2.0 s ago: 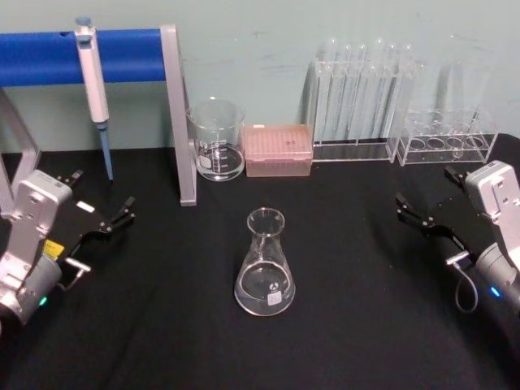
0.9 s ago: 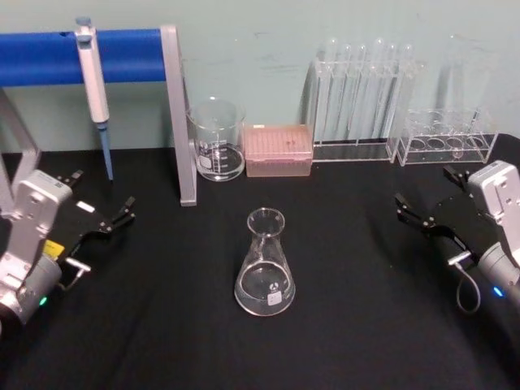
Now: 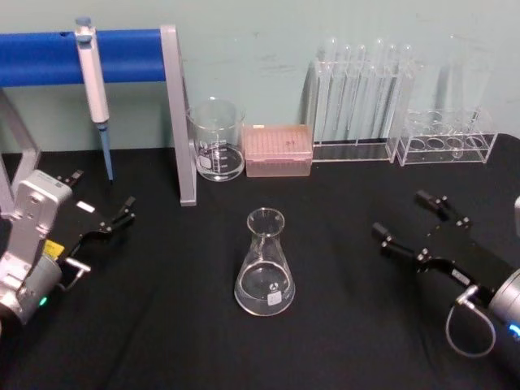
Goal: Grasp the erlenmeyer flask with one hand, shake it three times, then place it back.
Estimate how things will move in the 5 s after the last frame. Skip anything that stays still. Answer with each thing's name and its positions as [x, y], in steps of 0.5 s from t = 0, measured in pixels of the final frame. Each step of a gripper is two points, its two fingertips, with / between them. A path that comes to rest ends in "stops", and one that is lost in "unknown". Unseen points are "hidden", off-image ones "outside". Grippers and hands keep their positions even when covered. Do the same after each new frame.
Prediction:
robot's right gripper: [379, 230]/[420, 199] [327, 255]/[361, 217] [290, 265]/[319, 223] [268, 258]/[295, 218] [257, 253]/[282, 213] [250, 251]/[275, 212] [249, 251]/[274, 212] [250, 251]/[274, 212] [250, 249]/[273, 213] [255, 240]/[268, 220] [256, 239]/[267, 221]

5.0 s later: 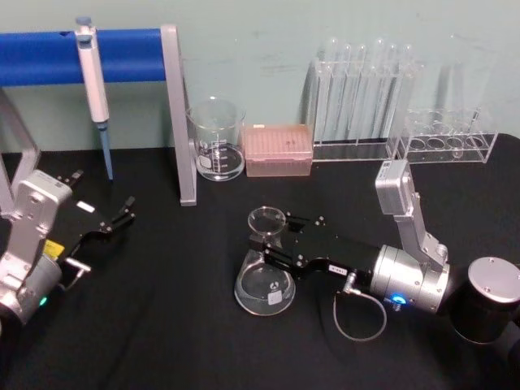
glass erlenmeyer flask: [265, 265] [277, 231] [290, 198] [308, 172] [311, 171] [279, 186] [238, 204] [291, 183] [372, 176] [354, 181] [278, 207]
robot's right gripper: [256, 239]/[267, 221] [268, 217]/[280, 200] [287, 160]/[304, 146] [306, 134]/[327, 123] [312, 139]/[334, 129] [253, 164]/[272, 149] [231, 174]/[250, 158] [291, 151]/[311, 138] [374, 144]/[397, 135] [356, 146]/[378, 137] [262, 182]/[279, 167]

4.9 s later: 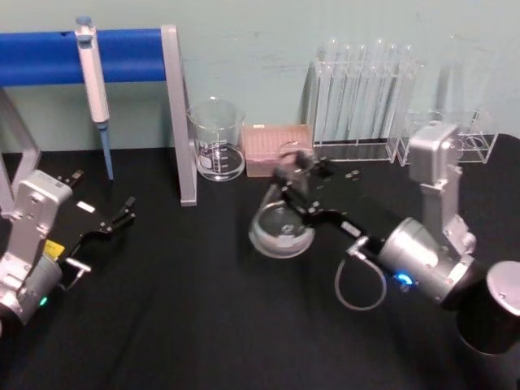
glass erlenmeyer flask: [285, 204] [249, 218] [299, 204] [349, 189] [378, 180] [321, 191] [284, 199] [275, 204] [272, 213] [276, 231] [275, 244]
robot's right gripper: [277, 175]/[296, 161] [242, 189]/[259, 172] [289, 165]/[308, 151] [385, 143]/[407, 135] [377, 148]/[399, 139] [310, 158]/[330, 146] [272, 170]/[290, 156] [266, 172]/[283, 158] [266, 183]/[282, 168] [270, 204]/[285, 188] [268, 216]/[282, 201]

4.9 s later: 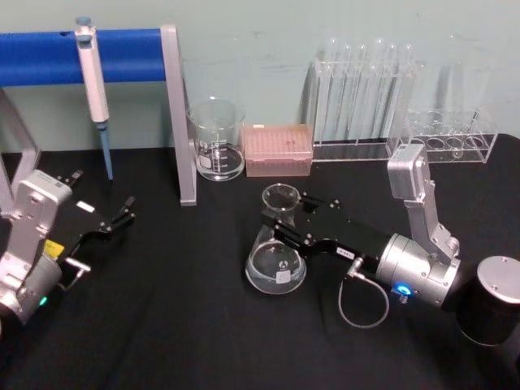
glass erlenmeyer flask: [276, 243] [271, 246] [266, 250] [264, 252] stops
robot's right gripper: [269, 214]/[283, 199] [261, 220]/[274, 204] [255, 223]/[268, 206] [252, 228]/[264, 211] [253, 229]/[265, 213] [254, 229]/[266, 213] [254, 232]/[267, 214] [247, 241]/[273, 207] [247, 241]/[274, 205] [248, 244]/[276, 207] [268, 256]/[296, 218]

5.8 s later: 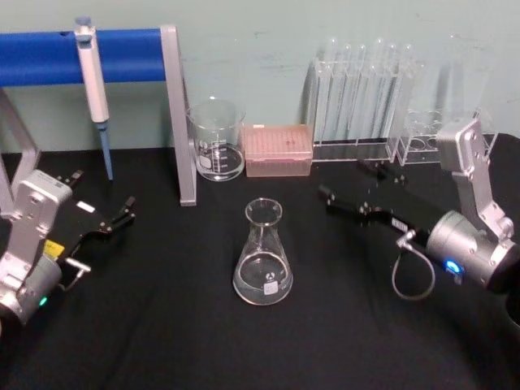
robot's right gripper: [325, 191]/[363, 164] [336, 159]/[381, 140] [336, 195]/[379, 180] [335, 202]/[378, 188] stops

